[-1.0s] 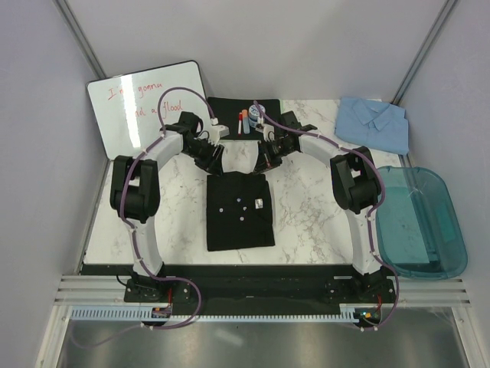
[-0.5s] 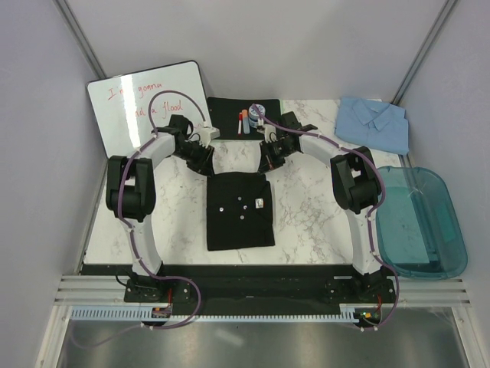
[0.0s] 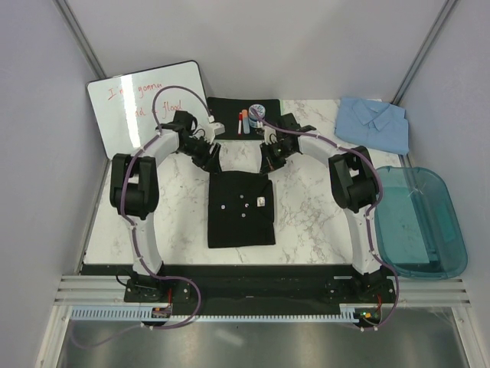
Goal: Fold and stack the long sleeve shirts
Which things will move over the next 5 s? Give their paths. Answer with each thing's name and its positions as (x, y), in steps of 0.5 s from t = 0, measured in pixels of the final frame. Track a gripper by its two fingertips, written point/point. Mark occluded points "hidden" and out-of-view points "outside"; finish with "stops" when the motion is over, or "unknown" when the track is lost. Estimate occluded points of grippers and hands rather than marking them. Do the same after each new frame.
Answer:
black folded button-up shirt: (241, 209) (253, 207) (250, 211) (249, 205) (248, 196) (248, 196) (248, 195) (248, 195) (249, 194) (251, 193) (276, 182)
robot's left gripper: (215, 168)/(222, 173) (213, 199)/(213, 200) (211, 202)/(216, 207) (222, 191)/(227, 192) (211, 166)/(220, 170) (269, 208)/(269, 227) (283, 222)/(283, 229) (283, 216)/(283, 216) (286, 208)/(286, 208) (289, 206)/(289, 206) (260, 185)/(267, 202)
robot's right gripper: (261, 175)/(261, 175) (244, 169)/(244, 169) (259, 146)/(266, 141) (275, 202)/(278, 201) (273, 167)/(281, 166) (299, 183)/(312, 190) (297, 190)/(310, 202) (285, 193)/(295, 205) (278, 191)/(284, 204) (274, 183)/(278, 190) (301, 164)/(301, 164)

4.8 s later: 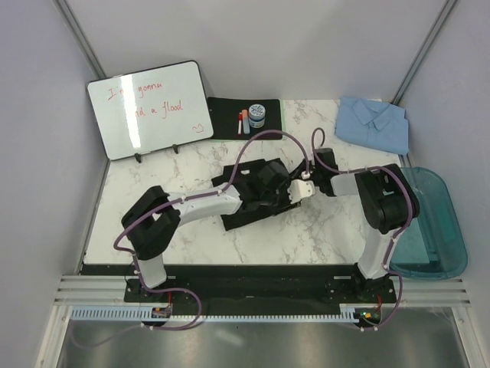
black folded button-up shirt: (254, 192) (303, 170) (320, 136) (324, 112) (336, 100) (342, 96) (350, 92) (360, 96) (365, 103) (367, 110) (369, 117)
robot's left gripper: (286, 198)/(289, 208) (239, 184)/(248, 200) (228, 191)/(237, 207) (224, 194)/(233, 210) (223, 195)/(232, 211) (223, 195)/(232, 212) (222, 195)/(231, 212) (222, 197)/(231, 213) stops
robot's right gripper: (280, 182)/(280, 182) (327, 157)/(327, 157) (340, 119)/(340, 119) (340, 97)/(340, 97) (353, 86)/(353, 86) (356, 83)/(356, 83) (364, 76)/(364, 76) (377, 81)/(377, 81) (392, 92)/(392, 92) (394, 109)/(394, 109) (391, 106)/(414, 109)

